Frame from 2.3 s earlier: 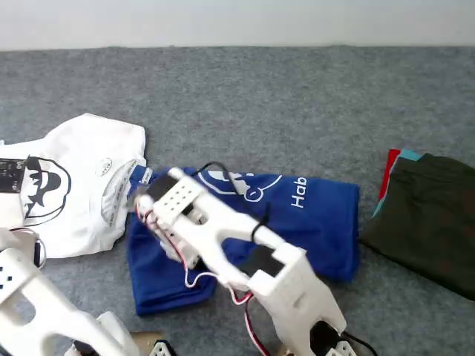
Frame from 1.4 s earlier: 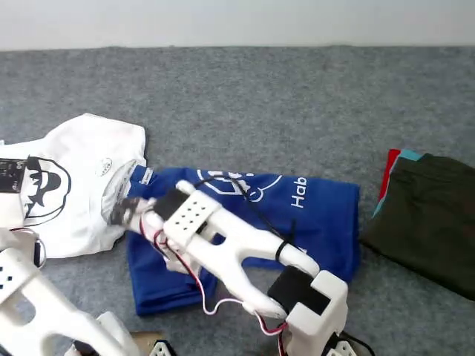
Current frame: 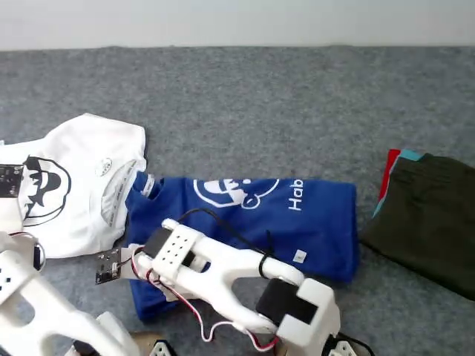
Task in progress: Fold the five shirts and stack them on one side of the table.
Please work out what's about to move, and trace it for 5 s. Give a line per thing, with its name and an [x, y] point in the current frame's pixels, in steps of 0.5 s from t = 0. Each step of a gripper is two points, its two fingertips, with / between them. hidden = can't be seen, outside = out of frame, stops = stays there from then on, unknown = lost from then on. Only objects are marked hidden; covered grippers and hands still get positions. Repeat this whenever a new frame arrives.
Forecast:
blue printed T-shirt: [235, 234] [236, 231] [243, 223] stops
left gripper: [30, 266]/[22, 266] [30, 266]/[22, 266] [35, 264]/[25, 265] [40, 262]/[31, 263] stops
right gripper: [175, 290]/[178, 283] [171, 259]/[176, 252] [196, 220]/[201, 214] [201, 197]/[214, 186] [189, 202]/[204, 189] [187, 193]/[200, 181] [191, 188]/[203, 178] [193, 197]/[204, 188] [160, 238]/[168, 228] [180, 205]/[189, 196] [174, 210]/[183, 200]

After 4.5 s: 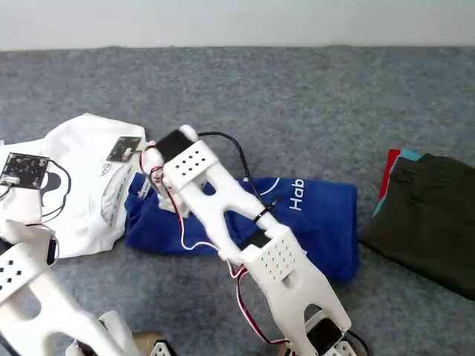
blue printed T-shirt: [244, 222] [244, 222] [244, 223] [244, 223] [244, 223] [244, 223] [244, 223] [244, 224] [244, 224] [233, 222] [209, 217]
right gripper: [180, 205]/[189, 196] [174, 210]/[183, 200] [167, 214]/[177, 204] [165, 211]/[175, 202] [186, 186]/[197, 177] [243, 189]/[259, 181] [297, 212]/[320, 207] [322, 223]/[343, 220] [328, 226]/[340, 224] [296, 219]/[304, 215] [227, 210]/[234, 205]

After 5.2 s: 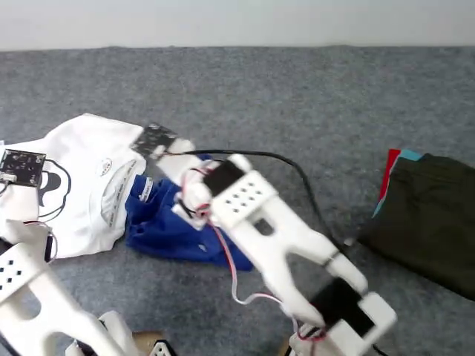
blue printed T-shirt: [197, 214] [185, 213] [183, 214] [183, 214] [183, 214] [183, 214] [184, 215] [195, 216] [235, 213] [249, 201] [249, 198]
right gripper: [196, 208]/[202, 202] [157, 197]/[163, 191] [154, 194]/[165, 185] [167, 200]/[186, 186] [178, 213]/[201, 199] [193, 232]/[221, 224] [194, 236]/[219, 231] [219, 223]/[229, 219] [280, 199]/[283, 191] [293, 176]/[295, 164] [288, 170]/[298, 151]

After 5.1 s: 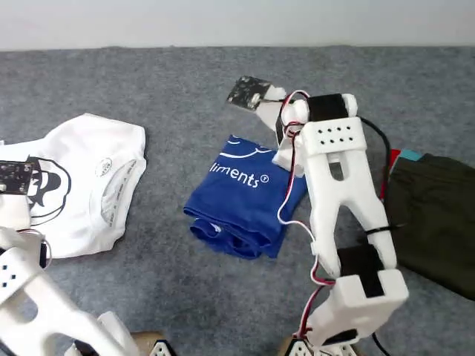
blue printed T-shirt: [249, 197] [249, 197] [250, 198] [250, 198] [251, 198] [252, 198] [291, 187] [365, 180] [417, 205] [424, 213] [422, 214]
left gripper: [36, 264]/[26, 265] [35, 264]/[25, 265] [36, 264]/[26, 265] [36, 264]/[26, 265] [36, 264]/[26, 265] [36, 264]/[26, 265] [37, 264]/[27, 264] [43, 261]/[33, 262] [49, 257]/[39, 258] stops
right gripper: [287, 168]/[298, 148] [254, 202]/[278, 192] [260, 220]/[289, 209] [252, 210]/[285, 208] [251, 203]/[279, 206] [260, 202]/[272, 203] [300, 190]/[310, 191] [374, 191]/[384, 192] [436, 211]/[448, 215] [433, 214]/[453, 220] [411, 221]/[433, 227]

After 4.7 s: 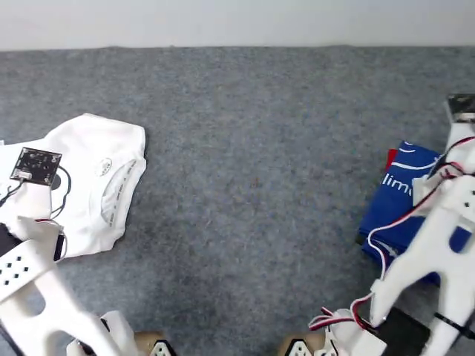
white printed T-shirt: [58, 191] [58, 191] [58, 191] [58, 191] [58, 191] [58, 191] [69, 187] [113, 183] [161, 183] [165, 183] [165, 183]
left gripper: [49, 257]/[39, 258] [49, 257]/[39, 258] [47, 255]/[37, 256] [46, 254]/[36, 255] [87, 245]/[67, 234] [110, 245]/[88, 222] [146, 214]/[132, 200] [208, 191]/[202, 186] [251, 202]/[238, 189] [194, 220]/[171, 202] [146, 235]/[124, 216]
right gripper: [419, 212]/[442, 218] [405, 226]/[426, 232] [449, 218]/[465, 225] [433, 189]/[453, 196] [406, 185]/[427, 189] [397, 202]/[419, 203] [396, 209]/[417, 209] [395, 212]/[417, 212] stops

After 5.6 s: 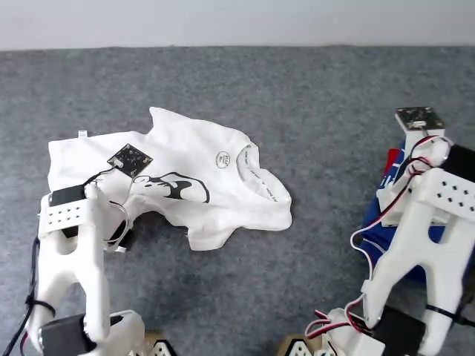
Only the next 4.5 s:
white printed T-shirt: [165, 183] [165, 183] [163, 185] [160, 188] [158, 191] [149, 184] [146, 182] [144, 182] stops
left gripper: [129, 247]/[114, 226] [131, 244]/[119, 228] [108, 242]/[101, 234] [55, 249]/[49, 245] [49, 259]/[43, 256] stops
right gripper: [391, 219]/[413, 219] [391, 219]/[413, 219] [368, 218]/[390, 215] [311, 216]/[332, 205] [262, 226]/[274, 216] [238, 179]/[246, 173] [226, 164]/[237, 156] [215, 160]/[232, 149] [195, 182]/[209, 171] [178, 187]/[189, 175]

